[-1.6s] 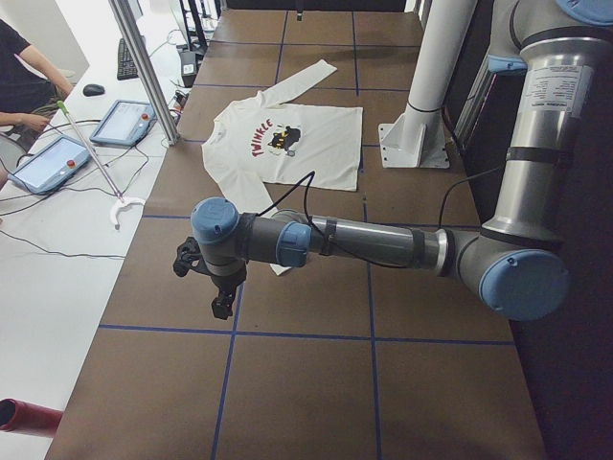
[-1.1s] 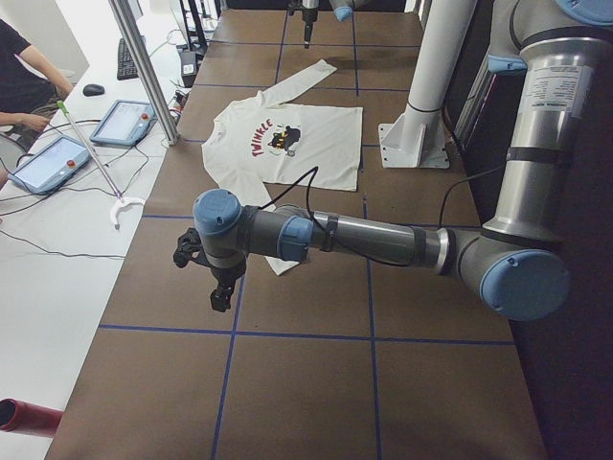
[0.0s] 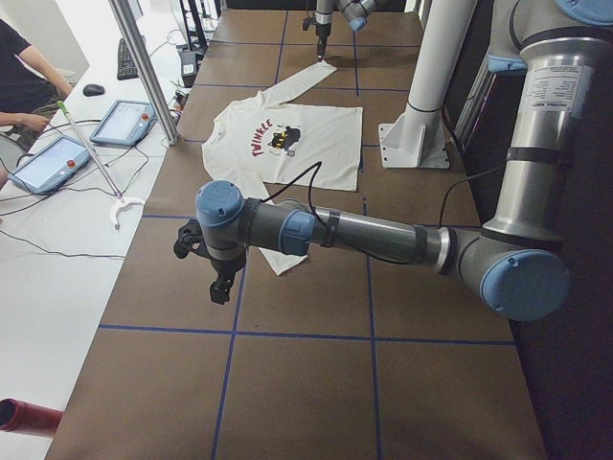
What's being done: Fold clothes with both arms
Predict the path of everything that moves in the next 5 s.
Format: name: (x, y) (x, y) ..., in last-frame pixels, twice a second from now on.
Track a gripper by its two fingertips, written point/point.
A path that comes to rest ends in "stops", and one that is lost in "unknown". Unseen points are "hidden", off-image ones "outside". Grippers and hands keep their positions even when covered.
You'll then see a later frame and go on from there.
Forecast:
robot's left gripper: (226, 299)/(241, 268) (227, 298)/(242, 266) (227, 296)/(242, 265) (225, 288)/(241, 257) (224, 278)/(241, 248) (223, 268)/(242, 239) (239, 254)/(253, 227) (265, 257)/(269, 233) (277, 269)/(280, 248) (278, 275)/(280, 258) (278, 264)/(279, 262)
robot's right gripper: (321, 62)/(323, 57) (322, 63)/(323, 60) (322, 62)/(322, 62) (304, 70)/(304, 70) (271, 96)/(271, 96) (268, 154)/(268, 154) (268, 165)/(272, 161) (258, 115)/(268, 110) (258, 74)/(266, 69) (263, 62)/(270, 56) (265, 62)/(271, 56)

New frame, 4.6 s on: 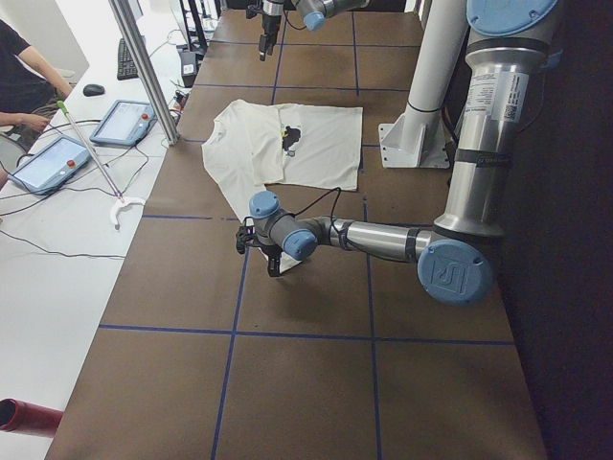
cream long-sleeved printed shirt: (277, 156) (277, 153) (278, 150) (278, 147) (279, 146) stops
robot's left gripper: (278, 276)/(280, 259) (277, 255)/(278, 255) (269, 183)/(269, 182) (266, 106)/(266, 105) (276, 93)/(275, 91) (279, 91)/(277, 77) (288, 99)/(286, 83) (293, 105)/(290, 89) (290, 106)/(286, 89) (289, 109)/(286, 93) (291, 111)/(287, 93)
robot's right gripper: (264, 62)/(270, 56) (265, 61)/(272, 56) (270, 51)/(276, 45) (278, 36)/(282, 29) (281, 31)/(284, 25) (284, 39)/(288, 32) (305, 80)/(311, 76) (339, 105)/(347, 101) (348, 108)/(356, 103) stops

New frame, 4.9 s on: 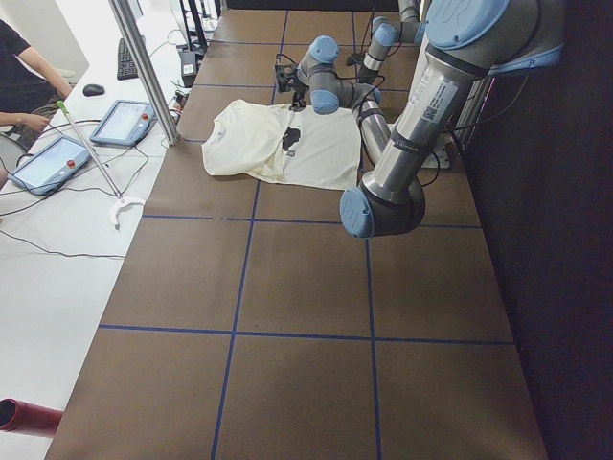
cream long-sleeved printed shirt: (282, 144) (282, 144) (282, 144) (282, 144) (285, 142) (289, 140) (291, 139) stops
robot's left gripper: (291, 109)/(287, 92) (292, 114)/(288, 97) (291, 115)/(287, 98) (291, 116)/(288, 99) (292, 115)/(288, 98) (320, 132)/(313, 118) (361, 151)/(354, 140) (370, 170)/(364, 162) (368, 169)/(363, 161) (366, 174)/(361, 168) (366, 183)/(360, 175)
robot's right gripper: (351, 106)/(359, 100) (355, 110)/(363, 104) (357, 111)/(364, 106) (358, 112)/(363, 108) (360, 110)/(360, 110) (363, 100)/(363, 100) (367, 95)/(368, 95) stops

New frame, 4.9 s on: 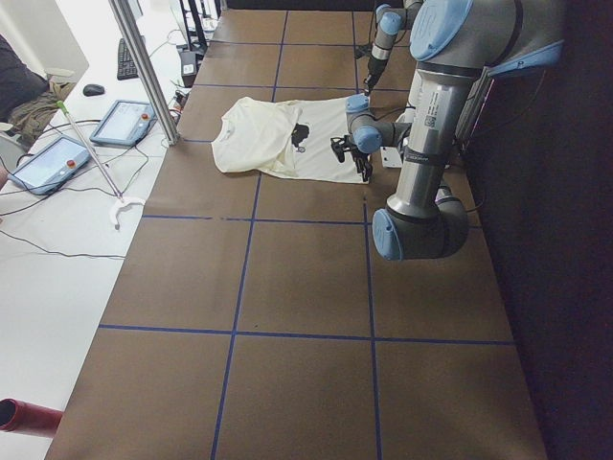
cream long-sleeved printed shirt: (293, 138) (295, 139) (297, 140) (298, 140) (298, 140) (298, 140) (298, 139) (296, 137) (295, 136) (286, 137) (275, 139)
robot's left gripper: (366, 183)/(360, 174) (367, 185)/(362, 177) (372, 186)/(367, 179) (373, 181)/(369, 175) (372, 183)/(369, 179) (374, 186)/(369, 179) (373, 182)/(372, 180) (375, 163)/(375, 163) (377, 140)/(377, 140) (324, 146)/(324, 145) (276, 157)/(276, 157)
robot's right gripper: (367, 96)/(368, 96) (367, 96)/(367, 96) (367, 96)/(367, 95) (366, 95)/(367, 95) (366, 95)/(367, 95) (366, 95)/(366, 95) (366, 95)/(366, 95) (367, 94)/(367, 93) (364, 85)/(364, 85) (326, 88)/(327, 88) (275, 91)/(276, 91)

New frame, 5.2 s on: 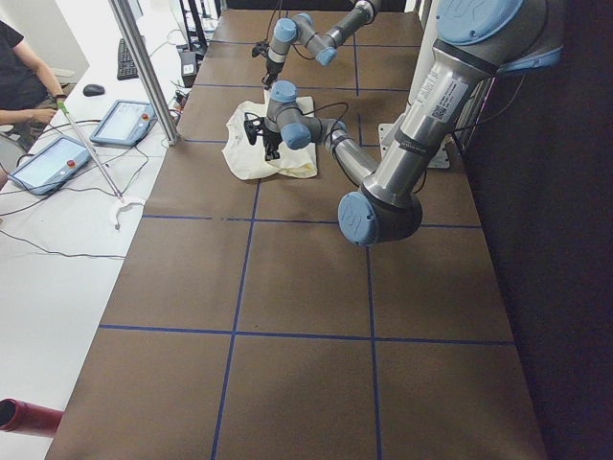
cream long-sleeved printed shirt: (271, 140) (268, 138) (265, 137) (265, 138) (264, 138) (264, 138) (264, 138) (264, 138) (264, 138) (281, 133) (302, 127)
robot's left gripper: (263, 162)/(263, 162) (246, 165)/(246, 165) (238, 164)/(238, 164) (237, 169)/(237, 168) (239, 168)/(237, 161) (242, 166)/(240, 159) (242, 162)/(240, 155) (241, 161)/(239, 153) (241, 160)/(239, 153) (241, 159)/(239, 152) (245, 152)/(243, 145)
robot's right gripper: (264, 90)/(264, 90) (252, 90)/(252, 90) (244, 90)/(245, 90) (244, 95)/(244, 95) (250, 96)/(254, 92) (279, 91)/(286, 88) (284, 95)/(294, 91) (287, 100)/(297, 96) (288, 100)/(297, 96) (295, 100)/(296, 100) (335, 93)/(335, 93)

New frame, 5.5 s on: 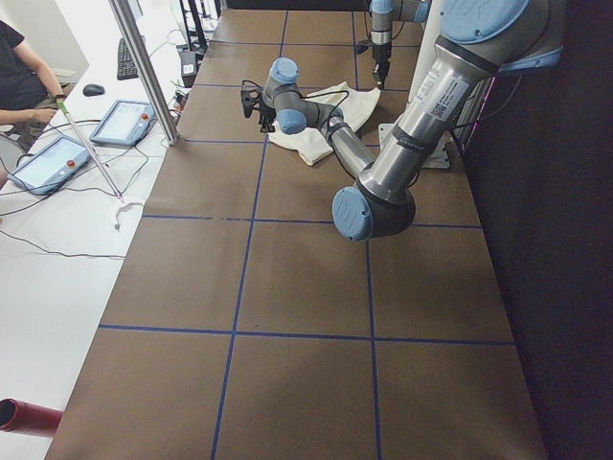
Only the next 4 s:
cream long-sleeved printed shirt: (322, 121) (324, 121) (325, 122) (326, 122) (325, 122) (323, 124) (321, 126) (309, 132) (285, 146)
robot's left gripper: (266, 130)/(264, 122) (298, 124)/(294, 113) (318, 148)/(310, 131) (320, 159)/(312, 144) (318, 160)/(312, 150) (312, 162)/(309, 158) (301, 163)/(300, 162) (247, 165)/(247, 164) (224, 156)/(223, 153)
robot's right gripper: (384, 90)/(385, 89) (357, 80)/(366, 76) (302, 70)/(314, 68) (286, 66)/(297, 63) (285, 67)/(296, 64) (284, 67)/(295, 65) (284, 69)/(295, 65) (284, 74)/(295, 71) (291, 86)/(301, 83)

